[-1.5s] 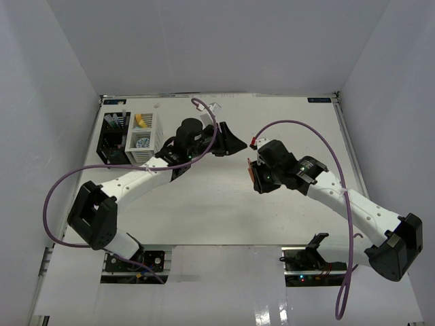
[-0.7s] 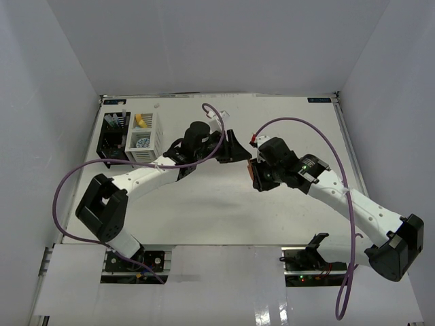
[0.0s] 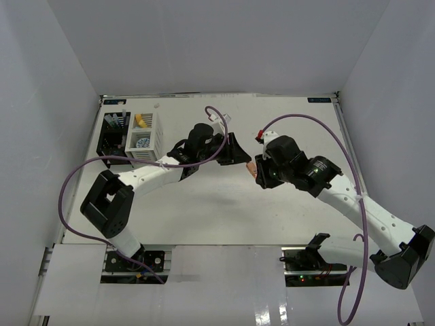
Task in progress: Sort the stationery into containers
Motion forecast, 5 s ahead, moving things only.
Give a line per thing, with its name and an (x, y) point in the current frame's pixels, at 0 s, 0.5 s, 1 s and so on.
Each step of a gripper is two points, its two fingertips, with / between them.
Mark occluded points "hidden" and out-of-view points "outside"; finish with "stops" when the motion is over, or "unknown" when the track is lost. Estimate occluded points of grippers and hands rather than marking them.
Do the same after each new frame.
orange highlighter: (254, 170) (254, 169) (255, 167) (256, 167) (257, 165) (255, 154) (250, 147) (251, 153) (250, 154) (251, 156) (252, 159)
robot's left gripper: (246, 159)/(251, 159) (250, 157)/(253, 156) (248, 153)/(249, 153) (249, 154)/(251, 154) (239, 154)/(243, 151) (236, 166)/(243, 158) (243, 165)/(250, 156) (243, 160)/(250, 152) (243, 158)/(249, 150) (243, 156)/(250, 148) (244, 154)/(250, 146)
robot's right gripper: (257, 180)/(262, 178) (260, 180)/(264, 178) (260, 177)/(264, 176) (260, 180)/(265, 178) (262, 179)/(267, 178) (260, 163)/(265, 162) (252, 156)/(257, 155) (254, 165)/(259, 163) (255, 168)/(259, 166) (256, 172)/(260, 170) (256, 173)/(260, 171)

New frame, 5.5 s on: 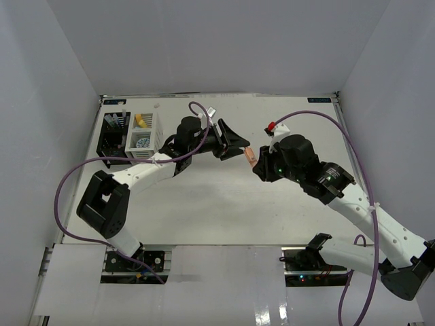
orange highlighter: (251, 158) (253, 158) (254, 158) (255, 159) (256, 158) (257, 156) (258, 152) (259, 149) (259, 149) (256, 146) (251, 146)
robot's right gripper: (254, 169)/(258, 167) (256, 172)/(261, 170) (258, 171)/(262, 169) (258, 170)/(263, 168) (261, 168)/(266, 166) (262, 166)/(267, 165) (262, 162)/(267, 160) (262, 161)/(266, 159) (264, 161)/(269, 159) (257, 158)/(262, 157) (253, 157)/(258, 156)

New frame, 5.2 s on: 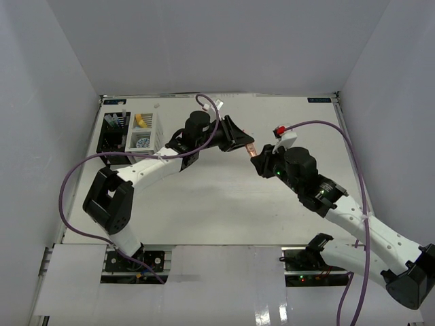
orange highlighter: (249, 145) (249, 147) (238, 147) (238, 144) (239, 140) (239, 141) (240, 146) (241, 151) (242, 154) stops
robot's left gripper: (250, 142)/(254, 140) (253, 141)/(254, 141) (244, 141)/(246, 141) (244, 138)/(245, 140) (246, 134)/(246, 136) (246, 132)/(246, 134) (245, 128)/(246, 132) (242, 132)/(243, 136) (243, 138)/(244, 142) (244, 143)/(244, 146) (244, 144)/(244, 147)
robot's right gripper: (252, 158)/(257, 157) (242, 165)/(260, 158) (245, 170)/(260, 158) (238, 169)/(245, 153) (236, 158)/(241, 144) (235, 150)/(237, 144) (237, 155)/(237, 153) (239, 166)/(240, 164) stops

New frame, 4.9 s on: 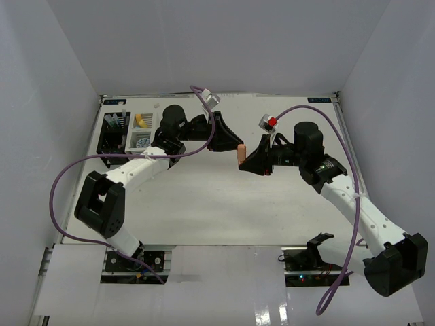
orange highlighter: (241, 156) (242, 156) (244, 158) (240, 157) (234, 160) (232, 162) (232, 160) (232, 160) (232, 160) (234, 163) (236, 164)
robot's left gripper: (244, 144)/(244, 147) (243, 140)/(244, 145) (229, 119)/(234, 128) (231, 132)/(233, 142) (228, 142)/(229, 149) (226, 149)/(227, 155) (230, 155)/(230, 159) (231, 156)/(231, 159) (231, 157)/(232, 159) (233, 163)/(233, 165) (236, 163)/(236, 165)

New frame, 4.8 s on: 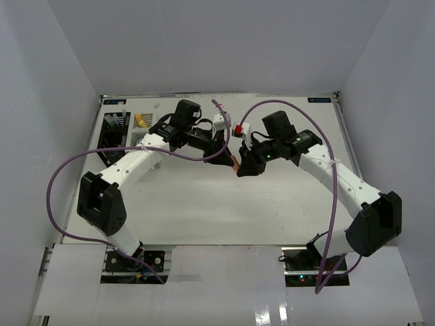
orange highlighter: (235, 164) (237, 163) (239, 167) (237, 170) (230, 166) hidden (110, 139) (116, 145) stops
robot's left gripper: (235, 163)/(235, 165) (237, 161)/(237, 164) (239, 161)/(239, 164) (238, 168)/(238, 171) (208, 148)/(211, 149) (125, 128)/(128, 127) (104, 134)/(108, 132) (99, 135)/(119, 124) (88, 123)/(116, 117) (92, 154)/(122, 152) unknown
robot's right gripper: (237, 173)/(237, 171) (239, 170)/(239, 168) (239, 172)/(240, 169) (236, 173)/(244, 155) (251, 185)/(262, 165) (260, 182)/(276, 166) (264, 183)/(281, 168) (267, 180)/(285, 166) (299, 149)/(327, 141) (335, 153)/(368, 149) unknown

